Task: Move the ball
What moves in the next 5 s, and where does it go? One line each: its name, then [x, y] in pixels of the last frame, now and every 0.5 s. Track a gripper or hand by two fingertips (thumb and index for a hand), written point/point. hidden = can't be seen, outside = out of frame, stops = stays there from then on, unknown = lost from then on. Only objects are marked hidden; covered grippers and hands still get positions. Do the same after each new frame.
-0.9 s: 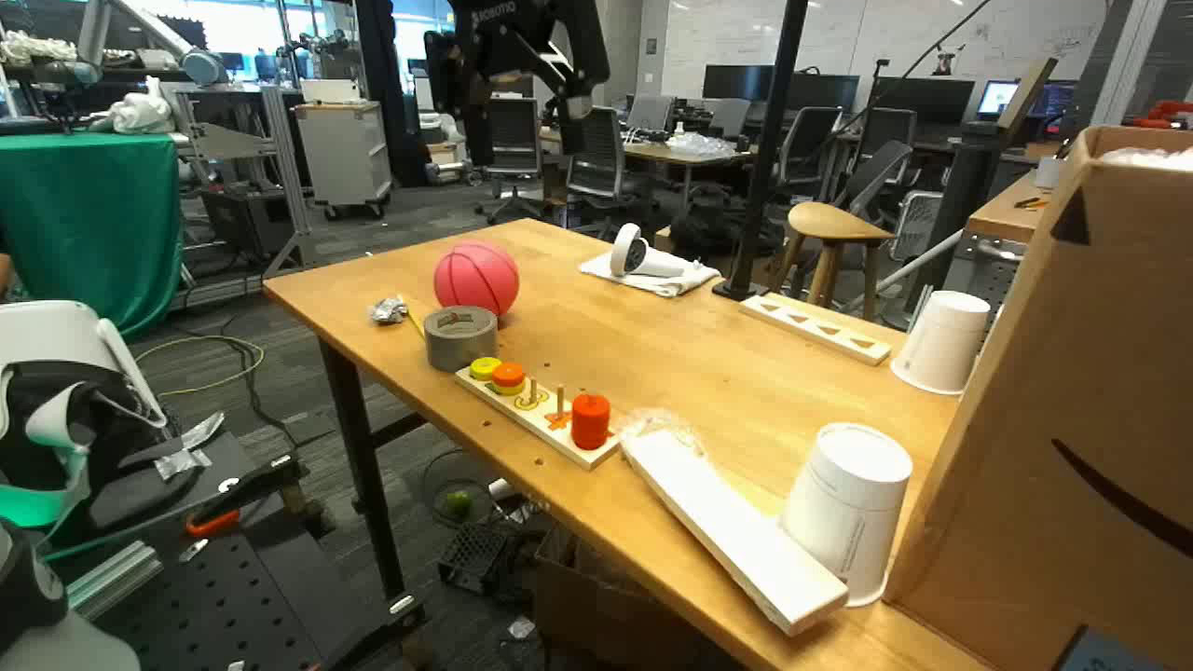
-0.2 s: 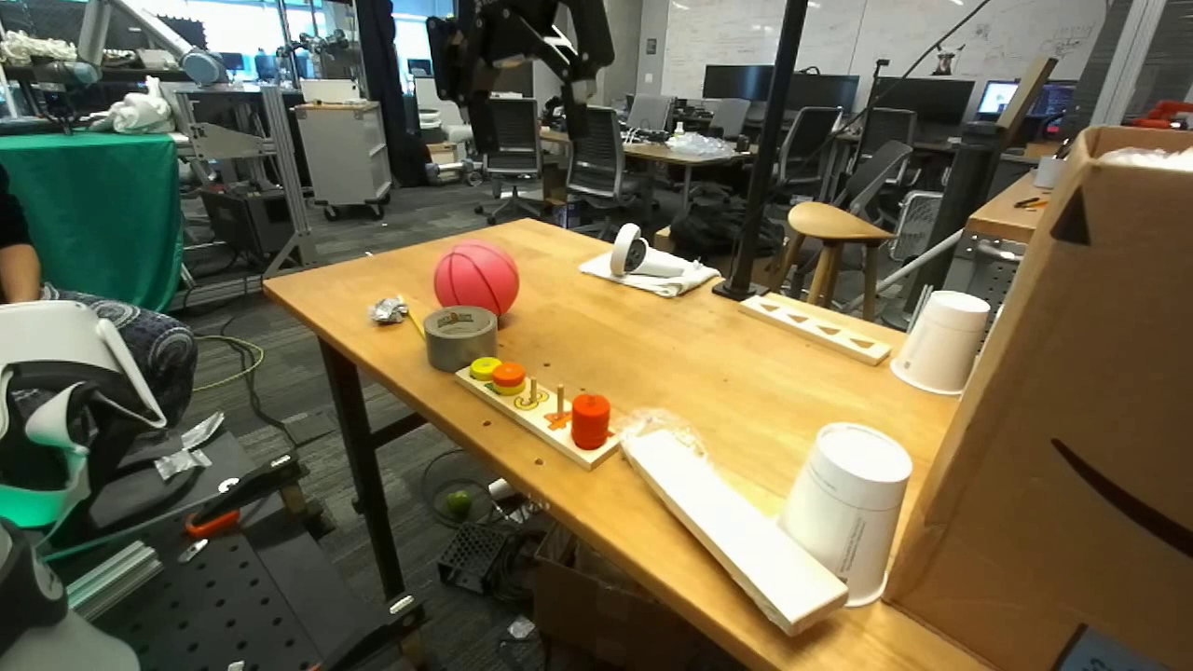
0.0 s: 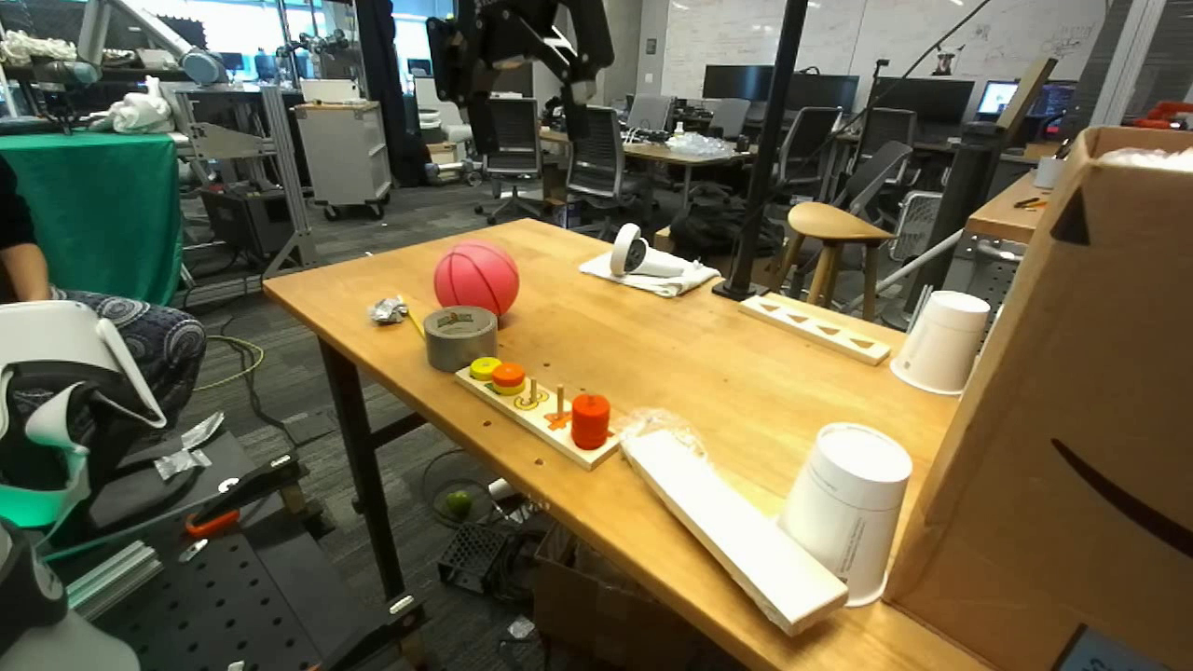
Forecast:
pink toy basketball: [475, 281] [475, 281] [475, 281] [475, 281] [475, 281] [478, 282] [523, 291] [571, 300] [637, 295] [702, 287] [678, 285]
human hand: outside [48, 306]/[82, 303] [89, 304]/[136, 298] [92, 304]/[142, 300] [93, 304]/[143, 300] [92, 308]/[141, 303] [98, 314]/[139, 314] stops
gripper: [580, 138]/[495, 154] [525, 144]/[449, 151] [457, 187]/[391, 175] [414, 194]/[352, 175] [404, 213]/[344, 192] [404, 246]/[347, 224] [486, 257]/[433, 234] [616, 172]/[548, 170] [567, 171]/[496, 173] [499, 203]/[433, 199] [486, 233]/[422, 223]

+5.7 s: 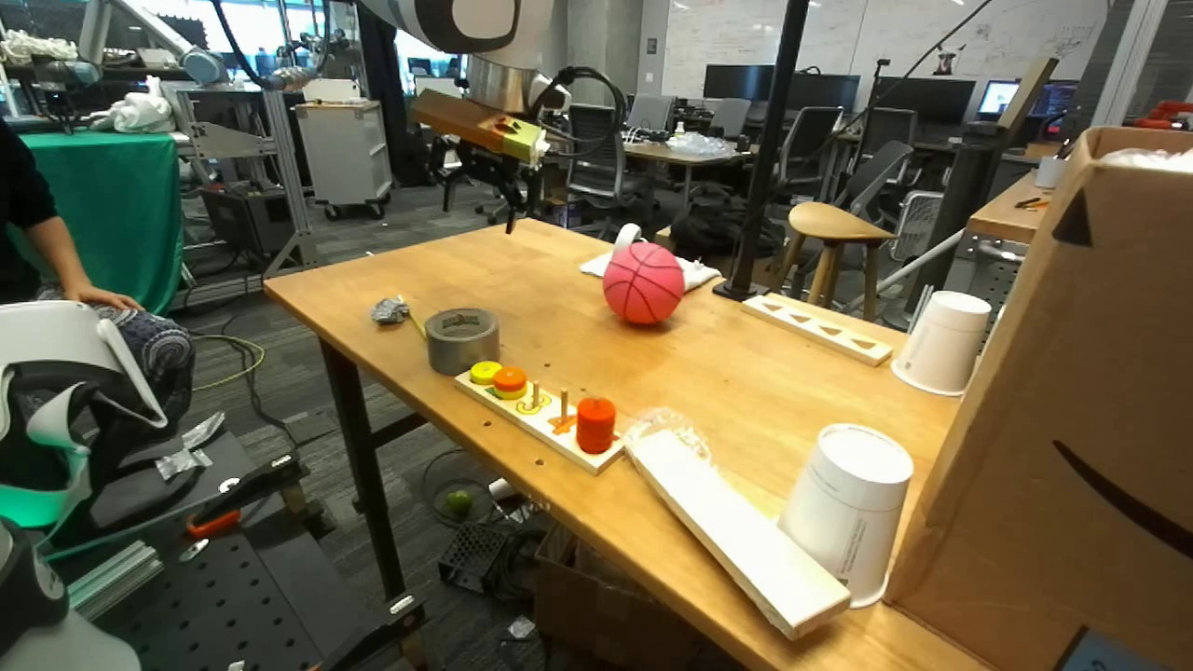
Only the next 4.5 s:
pink toy basketball: [643, 283] [653, 285] [663, 286] [678, 288] [761, 303] [839, 318] [844, 342] [856, 370] [875, 404] [843, 412]
human hand: [93, 309]/[136, 309] [95, 310]/[137, 312] [97, 311]/[139, 314] [99, 312]/[139, 317] [96, 317]/[133, 324] [93, 322]/[127, 330] stops
gripper: [508, 232]/[450, 213] [538, 224]/[487, 205] [567, 221]/[519, 201] [605, 255]/[558, 232] [758, 229]/[691, 222] [746, 129]/[669, 158] [602, 163]/[535, 188] [573, 207]/[506, 220] [593, 277]/[527, 268] [628, 346]/[561, 326]

